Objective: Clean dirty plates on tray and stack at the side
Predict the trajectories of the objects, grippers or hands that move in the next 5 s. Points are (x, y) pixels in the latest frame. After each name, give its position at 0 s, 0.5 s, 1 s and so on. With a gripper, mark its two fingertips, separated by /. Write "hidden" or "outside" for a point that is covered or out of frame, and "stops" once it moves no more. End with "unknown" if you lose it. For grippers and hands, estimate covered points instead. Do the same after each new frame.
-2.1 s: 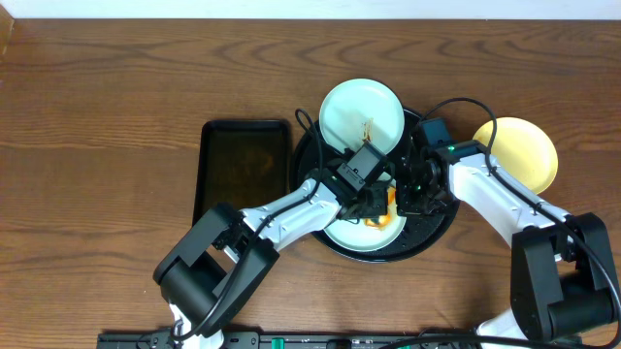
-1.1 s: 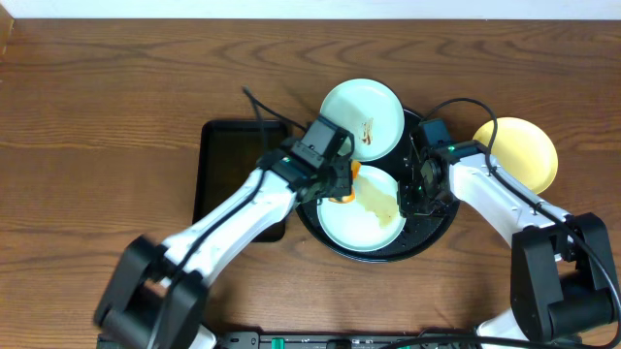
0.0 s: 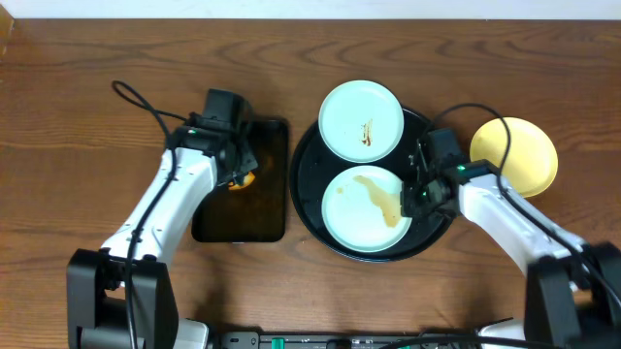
orange and green sponge: (241, 172) (247, 170) (245, 176) (244, 182) (243, 185) stops
pale green plate: (366, 208) (409, 182) (421, 180) (425, 180) (426, 180) (426, 180) (425, 183) (421, 190) (431, 179) (442, 170) (442, 177)
robot's left gripper: (231, 168)/(233, 167) (240, 169)/(241, 169) (252, 177)/(253, 176) (240, 183)/(241, 182) (241, 185)/(243, 184) (235, 191)/(236, 190) stops
robot's right gripper: (411, 206)/(411, 206) (452, 166)/(452, 166) (482, 140)/(482, 140) (468, 153)/(474, 152) (480, 175)/(496, 177) (464, 196)/(477, 199) (461, 199)/(471, 201) (465, 196)/(465, 196) (478, 174)/(478, 174) (485, 146)/(485, 146) (451, 134)/(451, 134)

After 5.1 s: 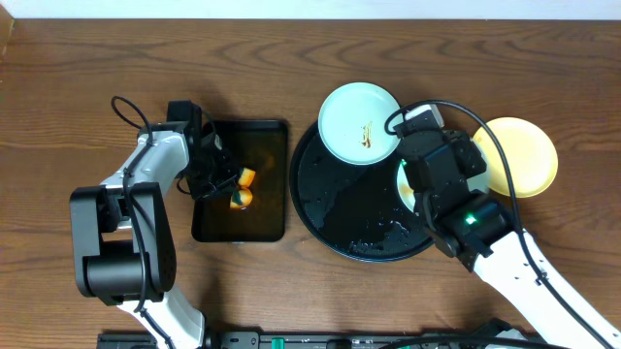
pale green plate: (442, 178) (435, 179) (434, 179) (434, 179) (434, 179) (431, 176) (444, 162) (450, 155) (444, 155) (453, 138) (492, 134)
robot's right gripper: (452, 133)/(452, 133) (466, 146)/(469, 145) (483, 160)/(512, 166) (477, 178)/(508, 187) (469, 186)/(485, 193) (470, 186)/(470, 186) (492, 162)/(492, 162) (503, 146)/(503, 146) (481, 139)/(481, 139) (491, 126)/(491, 126) (523, 139)/(523, 139)

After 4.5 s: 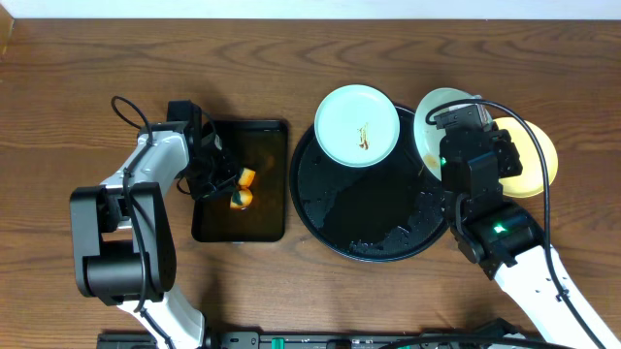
pale green plate: (454, 137) (495, 134) (521, 137) (522, 146) (511, 153) stops
pale green plate: (357, 126) (357, 126) (357, 126) (357, 126) (357, 126) (357, 126) (357, 126) (357, 126) (367, 151) (372, 161) (374, 162)
robot's right gripper: (492, 126)/(492, 126) (526, 139)/(526, 139) (580, 160)/(580, 160) (558, 164)/(564, 170) (499, 143)/(512, 151) (431, 104)/(453, 101) (408, 88)/(429, 85) (394, 123)/(405, 123) (405, 151)/(405, 151) (416, 163)/(416, 163) (416, 163)/(416, 163)

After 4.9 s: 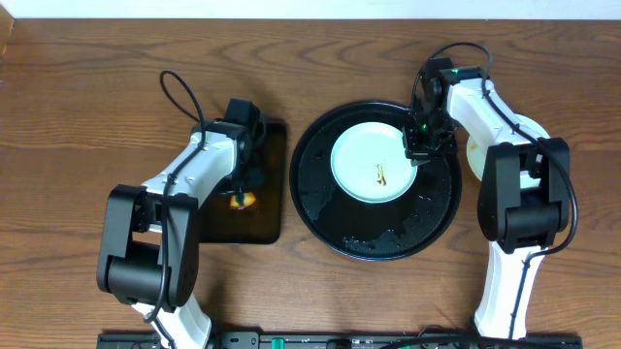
orange and green sponge: (243, 190) (247, 185) (250, 175) (242, 146) (229, 122) (224, 109) (226, 112) (244, 143) (273, 160) (318, 154) (348, 169)
pale green plate: (374, 162) (374, 162) (374, 162) (374, 162) (374, 162) (374, 162) (374, 162) (374, 162) (369, 164) (350, 175) (347, 175)
robot's left gripper: (234, 189)/(236, 189) (245, 187)/(246, 187) (245, 171)/(247, 170) (234, 147)/(235, 147) (220, 126)/(222, 126) (216, 115)/(218, 114) (215, 112)/(216, 112) (239, 153)/(241, 153) (263, 157)/(264, 157) (307, 152)/(309, 151) (345, 171)/(346, 171)
robot's right gripper: (416, 163)/(416, 163) (416, 163)/(416, 163) (416, 163)/(416, 163) (416, 163)/(416, 163) (416, 163)/(416, 163) (416, 162)/(416, 162) (416, 162)/(416, 162) (416, 162)/(416, 162) (414, 163)/(414, 163) (390, 170)/(390, 170) (387, 170)/(387, 170)

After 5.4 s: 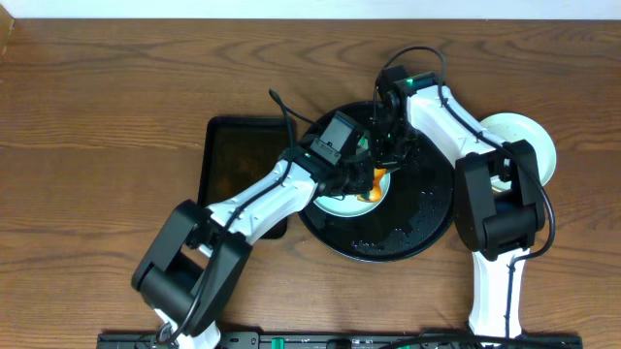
orange and green sponge: (371, 184) (362, 185) (330, 168) (302, 153) (267, 159) (252, 163) stops
pale green plate: (346, 175) (345, 175) (344, 175) (344, 175) (342, 174) (344, 170) (386, 138) (408, 117) (408, 107) (426, 105) (473, 116)
robot's left gripper: (367, 180)/(368, 180) (356, 184)/(358, 184) (323, 170)/(324, 170) (283, 154)/(285, 154) (243, 158)/(245, 158) stops
robot's right gripper: (386, 171)/(386, 171) (386, 171)/(386, 171) (385, 172)/(385, 172) (382, 173)/(390, 172) (381, 167)/(381, 167) (387, 160)/(387, 160) (428, 123)/(428, 123) (446, 99)/(446, 99) (432, 92)/(432, 92) (433, 91)/(433, 91) (486, 106)/(486, 106)

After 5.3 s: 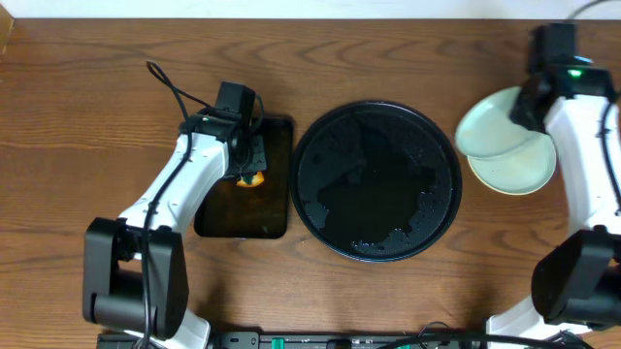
orange and green sponge: (250, 168) (253, 166) (257, 168) (260, 170) (268, 168) stops
pale green plate: (502, 122) (516, 151) stops
robot's left gripper: (244, 166)/(246, 165) (245, 163)/(249, 163) (247, 163)/(248, 163) (250, 171)/(251, 171) (260, 170)/(262, 170) (257, 167)/(262, 167) (234, 155)/(263, 153) (217, 176)/(253, 173) (200, 185)/(239, 181) (186, 205)/(228, 202) (186, 205)/(229, 202)
robot's right gripper: (553, 121)/(553, 121) (561, 138)/(575, 145) (524, 143)/(538, 151) (514, 144)/(528, 152) (514, 144)/(528, 151) (514, 145)/(528, 152) (512, 144)/(527, 151) (475, 141)/(518, 155) (466, 156)/(513, 166) (471, 181)/(526, 187) (471, 189)/(526, 195)

